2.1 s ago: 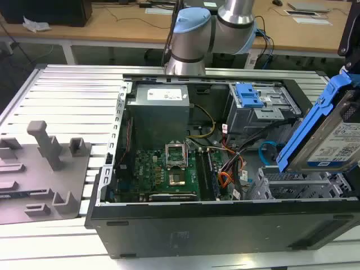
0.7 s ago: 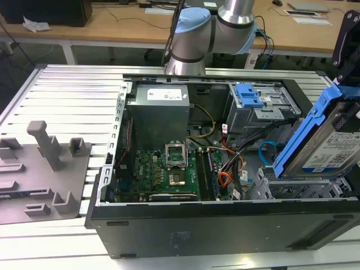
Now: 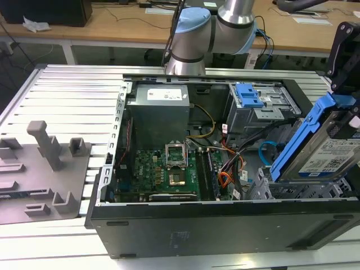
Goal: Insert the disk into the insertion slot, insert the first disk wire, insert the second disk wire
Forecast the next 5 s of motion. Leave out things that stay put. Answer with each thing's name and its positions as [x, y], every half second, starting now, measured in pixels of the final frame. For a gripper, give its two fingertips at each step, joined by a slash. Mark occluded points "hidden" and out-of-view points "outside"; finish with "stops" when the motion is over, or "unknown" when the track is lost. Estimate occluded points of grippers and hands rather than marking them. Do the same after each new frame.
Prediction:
hard drive in blue caddy: [335, 143] [333, 145] [331, 145] [327, 140] [324, 139] [323, 140] [321, 141] [320, 142] [322, 142] [327, 141] [323, 145]
black two-finger gripper: [336, 136]/[332, 128] [334, 139]/[330, 130] [331, 138]/[327, 130] [326, 133]/[323, 125] [324, 132]/[320, 123] [323, 133]/[319, 124] [321, 134]/[318, 126] [320, 135]/[317, 127] [323, 135]/[319, 127] [328, 135]/[325, 127] [325, 140]/[321, 131]

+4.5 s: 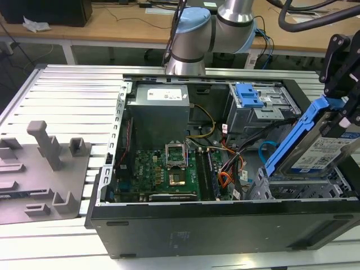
hard drive in blue caddy: [327, 141] [323, 145] [320, 149] [316, 154] [312, 158] [295, 176] [284, 187] [281, 191] stops
black two-finger gripper: [328, 135]/[325, 127] [325, 140]/[321, 131] [321, 144]/[318, 136] [317, 149]/[314, 140] [314, 154]/[311, 145] [314, 156]/[306, 139] [313, 154]/[306, 139] [311, 151]/[307, 143] [309, 149]/[308, 145] [309, 150]/[308, 148] [309, 153]/[308, 150]

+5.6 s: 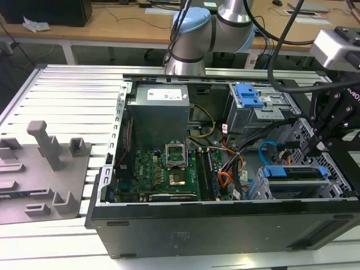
black two-finger gripper: [309, 155]/[308, 152] [307, 159]/[306, 156] [304, 163]/[303, 160] [301, 167]/[300, 164] [301, 167]/[300, 164] [301, 167]/[300, 164] [302, 167]/[301, 164] [306, 166]/[305, 163] [308, 164]/[306, 161] [309, 166]/[305, 157] [310, 167]/[303, 153]

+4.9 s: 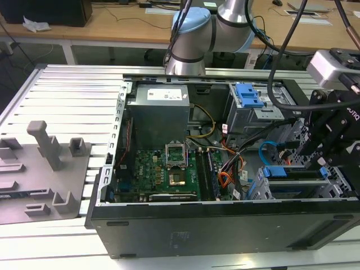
black two-finger gripper: [311, 168]/[304, 154] [307, 163]/[301, 149] [303, 158]/[297, 143] [299, 153]/[294, 138] [296, 148]/[291, 132] [293, 146]/[289, 129] [292, 146]/[287, 128] [291, 147]/[286, 129] stops

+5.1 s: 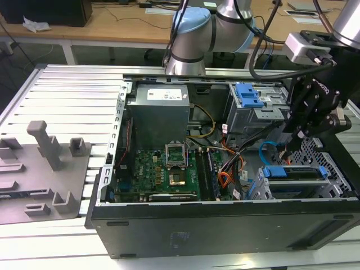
multicoloured power cable with black connector: [288, 150] [288, 150] [288, 150] [288, 150] [287, 150] [287, 150] [288, 150] [288, 150] [289, 152] [291, 155] [292, 156]
black two-finger gripper: [290, 149]/[286, 132] [292, 148]/[288, 132] [292, 149]/[288, 134] [291, 150]/[287, 139] [289, 149]/[287, 143] [290, 148]/[288, 144] [291, 148]/[290, 144] [293, 150]/[291, 146] [295, 152]/[293, 148] [298, 157]/[296, 154] [299, 160]/[297, 156]

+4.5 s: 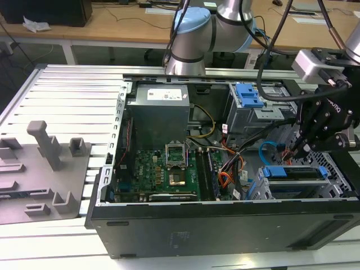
multicoloured power cable with black connector: [291, 155] [292, 156] [293, 158] [293, 159] [294, 159] [295, 160] [296, 160] stops
black two-finger gripper: [298, 157]/[296, 154] [299, 160]/[297, 156] [300, 162]/[298, 158] [300, 164]/[299, 160] [302, 165]/[300, 161] [303, 166]/[302, 162] [305, 168]/[303, 164] [306, 169]/[304, 165] [307, 170]/[305, 166] [308, 170]/[306, 165] [311, 168]/[308, 161]

